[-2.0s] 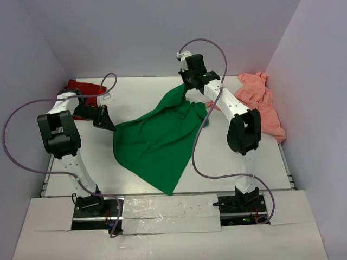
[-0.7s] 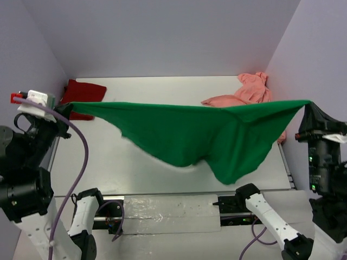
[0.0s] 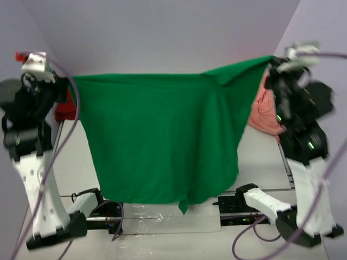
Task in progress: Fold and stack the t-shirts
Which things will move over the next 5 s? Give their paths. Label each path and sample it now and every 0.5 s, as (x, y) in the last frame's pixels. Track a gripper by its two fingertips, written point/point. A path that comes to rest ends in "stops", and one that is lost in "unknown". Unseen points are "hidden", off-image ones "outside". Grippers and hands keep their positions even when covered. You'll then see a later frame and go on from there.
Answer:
green t-shirt: (166, 135) (163, 83) (168, 64) (166, 121) (181, 139) (191, 166) (167, 151) (160, 123) (159, 126) stops
left gripper: (70, 80)/(68, 77) (80, 50)/(78, 48) (78, 43)/(76, 40) (82, 90)/(81, 87) (46, 114)/(42, 112) (36, 126)/(32, 124) (82, 92)/(80, 90) (102, 95)/(99, 91) (104, 109)/(102, 97) (98, 128)/(99, 119) (97, 134)/(100, 130)
right gripper: (271, 59)/(273, 56) (230, 32)/(232, 29) (240, 34)/(242, 31) (251, 82)/(253, 80) (320, 133)/(324, 130) (318, 130)/(320, 127) (250, 74)/(252, 72) (212, 81)/(215, 78) (199, 98)/(209, 96) (199, 115)/(205, 113) (194, 125)/(198, 124)

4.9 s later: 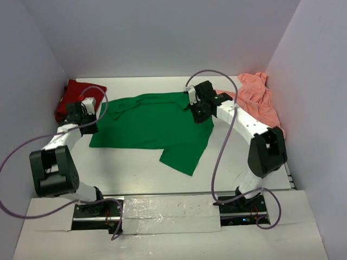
green t-shirt: (159, 126) (159, 126) (160, 126) (161, 130) (156, 135) (153, 135) (153, 135) (165, 141) (173, 146) stops
left gripper: (95, 134)/(99, 130) (100, 133)/(103, 131) (103, 134)/(105, 132) (105, 148)/(108, 146) (100, 160)/(112, 159) (101, 134)/(113, 134) (97, 125)/(110, 117) (97, 130)/(110, 120) (102, 143)/(115, 137) (110, 148)/(123, 145) (120, 144)/(130, 142)
right gripper: (196, 123)/(200, 122) (189, 131)/(191, 130) (186, 141)/(188, 141) (188, 140)/(190, 140) (194, 145)/(196, 144) (189, 140)/(192, 139) (191, 143)/(193, 142) (199, 146)/(203, 144) (195, 141)/(206, 135) (189, 122)/(202, 115) (191, 120)/(204, 114)

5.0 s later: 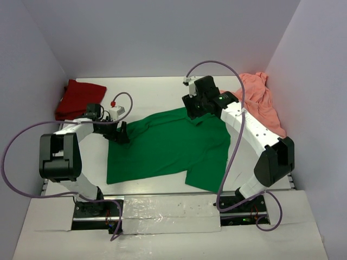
left gripper: (120, 144)/(130, 142) (123, 144)/(130, 142) (125, 145)/(128, 144) (126, 147)/(128, 145) (126, 148)/(128, 146) (126, 148)/(128, 147) (126, 148)/(128, 147) (126, 148)/(128, 147) (126, 148)/(128, 147) (121, 144)/(123, 142) (113, 139)/(115, 137)
right gripper: (191, 120)/(204, 114) (193, 119)/(206, 113) (194, 119)/(207, 114) (195, 129)/(208, 121) (197, 129)/(209, 124) (194, 126)/(205, 129) (190, 124)/(201, 132) (184, 124)/(194, 130) (184, 124)/(188, 127) (183, 121)/(185, 121) (183, 119)/(185, 120)

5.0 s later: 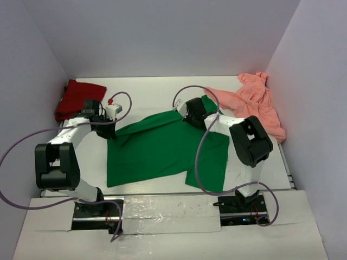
green t-shirt: (172, 147) (171, 147) (169, 144) (168, 139) (167, 135) (168, 137) (170, 140) stops
left gripper: (113, 139)/(115, 138) (106, 134)/(108, 132) (104, 122)/(106, 120) (105, 115)/(107, 113) (106, 109)/(108, 107) (106, 117)/(108, 115) (106, 126)/(108, 124) (107, 134)/(109, 133) (110, 140)/(114, 133) (112, 144)/(118, 131) (112, 145)/(119, 129)
right gripper: (183, 120)/(185, 121) (181, 110)/(183, 111) (180, 99)/(182, 99) (181, 93)/(183, 93) (182, 86)/(184, 86) (185, 91)/(187, 91) (189, 97)/(191, 97) (191, 105)/(193, 105) (193, 115)/(195, 115) (194, 125)/(198, 124) (197, 139)/(204, 135)

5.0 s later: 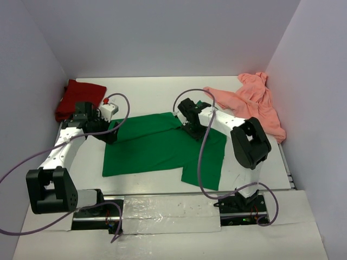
left gripper: (112, 145)/(119, 129) (112, 149)/(120, 131) (112, 149)/(120, 130) (112, 151)/(120, 131) stops
right gripper: (197, 140)/(204, 136) (199, 127)/(207, 125) (206, 124)/(214, 121) (207, 124)/(215, 120) (212, 120)/(219, 119) (217, 114)/(222, 119) (213, 115)/(218, 122) (212, 118)/(216, 124) (210, 120)/(213, 125) (206, 121)/(210, 125) (205, 123)/(208, 125)

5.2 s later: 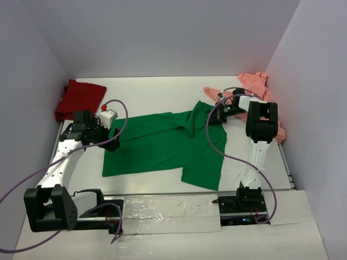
left gripper: (113, 152)/(121, 132) (113, 154)/(121, 134) (113, 155)/(121, 136) (113, 157)/(121, 137) (112, 159)/(120, 139) (112, 160)/(121, 140) (113, 158)/(121, 141) (114, 150)/(123, 141) (114, 146)/(124, 141) stops
right gripper: (205, 124)/(207, 125) (208, 114)/(209, 115) (211, 111)/(212, 113) (213, 116)/(214, 118) (214, 129)/(216, 130) (214, 133)/(217, 134) (205, 126)/(212, 128) (182, 130)/(188, 135) (173, 136)/(180, 141) (174, 140)/(181, 146) (175, 142)/(182, 147)

